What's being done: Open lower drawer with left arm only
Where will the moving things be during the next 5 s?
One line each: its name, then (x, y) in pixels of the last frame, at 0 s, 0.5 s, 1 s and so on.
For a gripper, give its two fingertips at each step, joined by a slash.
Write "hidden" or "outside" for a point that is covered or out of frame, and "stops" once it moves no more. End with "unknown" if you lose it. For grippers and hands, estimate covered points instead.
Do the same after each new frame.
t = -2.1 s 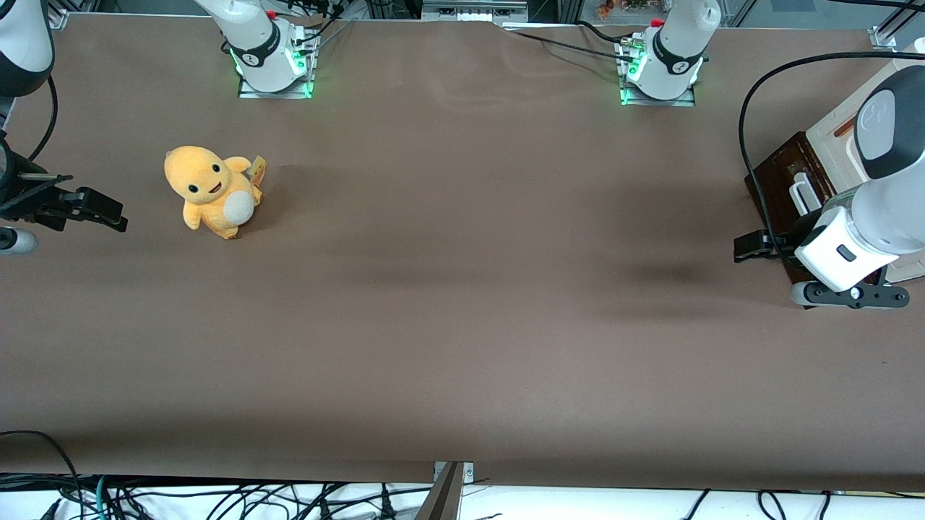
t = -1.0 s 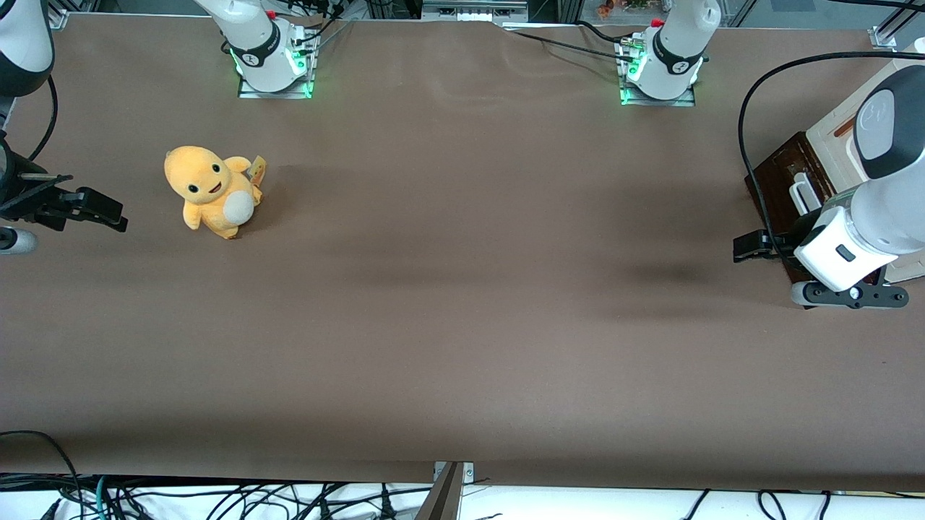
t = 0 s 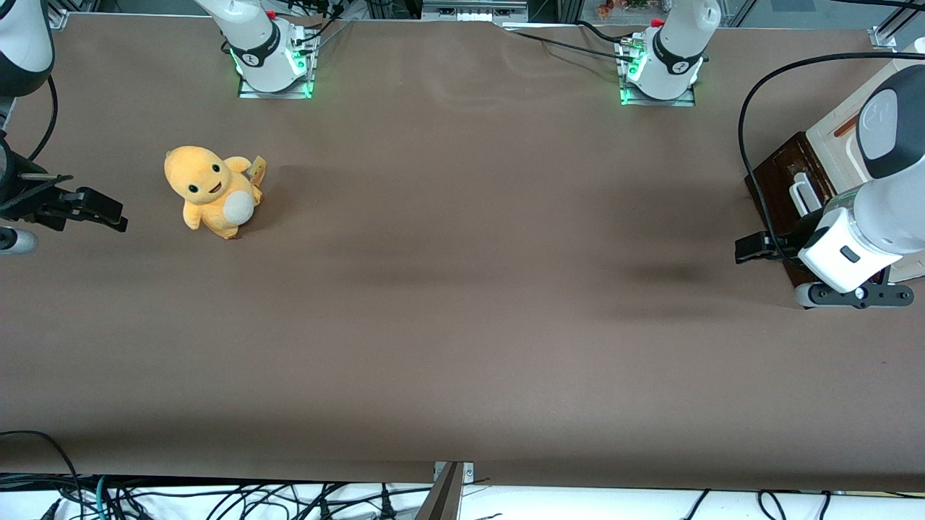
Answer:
gripper: (739, 258)/(793, 258) (740, 258)/(794, 258) (743, 255)/(798, 255) (745, 254)/(803, 248) (738, 253)/(796, 244) (713, 255)/(765, 241) (723, 255)/(771, 242) (738, 252)/(781, 234) (747, 250)/(785, 229) (754, 242)/(788, 222) (769, 235)/(801, 215)

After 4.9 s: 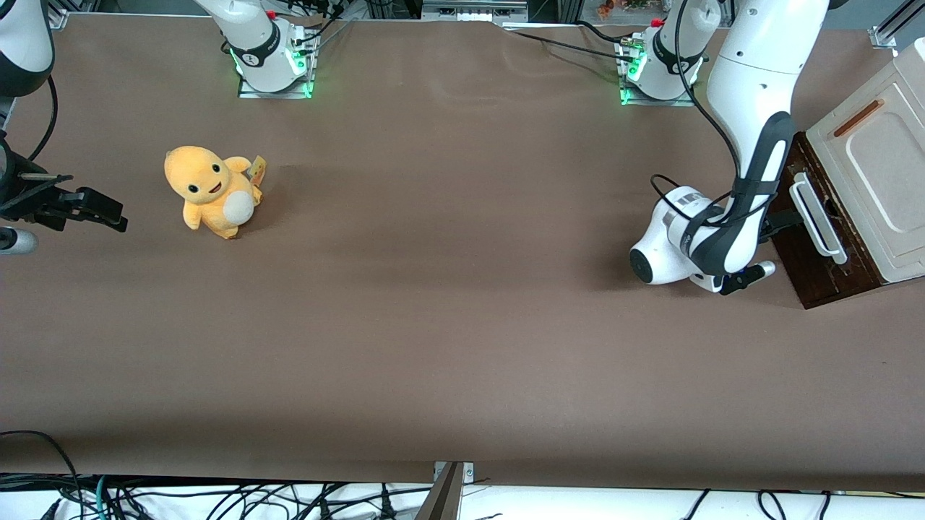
gripper: (768, 235)/(800, 216) (783, 234)/(816, 214) (789, 234)/(820, 213) (793, 234)/(823, 213) (796, 232)/(824, 213) (796, 228)/(822, 212) (798, 227)/(822, 213) (807, 226)/(825, 215) (812, 224)/(823, 217) stops

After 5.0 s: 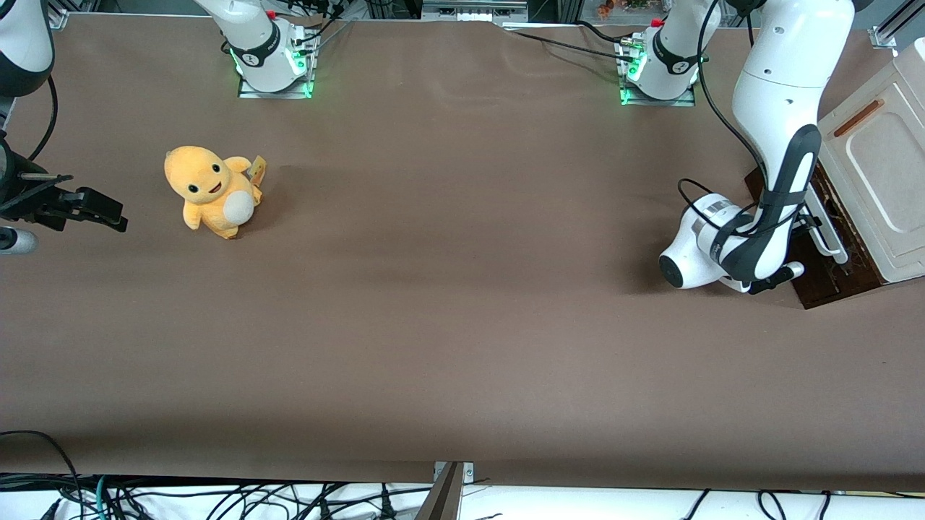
dark wooden drawer with white handle: (853, 215) (850, 215) (845, 215) (840, 216) (835, 217) (830, 216) (823, 215) (818, 215) (813, 214) stops
gripper: (812, 223)/(819, 220) (809, 224)/(816, 220) (805, 224)/(811, 221) (798, 225)/(804, 221) (793, 226)/(799, 222) (788, 226)/(795, 223) (779, 225)/(785, 221) (777, 225)/(783, 221) (770, 223)/(776, 219) stops

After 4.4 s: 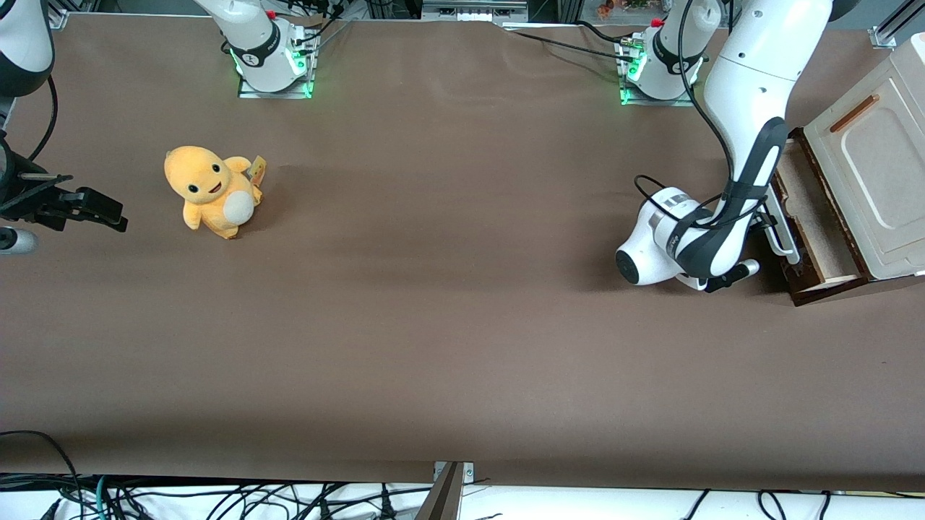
gripper: (768, 222)/(774, 219) (767, 222)/(774, 219) (764, 219)/(772, 214) (753, 219)/(774, 206) (742, 220)/(766, 205) (711, 228)/(743, 208) (698, 241)/(742, 222) (694, 244)/(746, 232) (722, 253)/(781, 246) (745, 261)/(802, 258) (759, 261)/(814, 261)

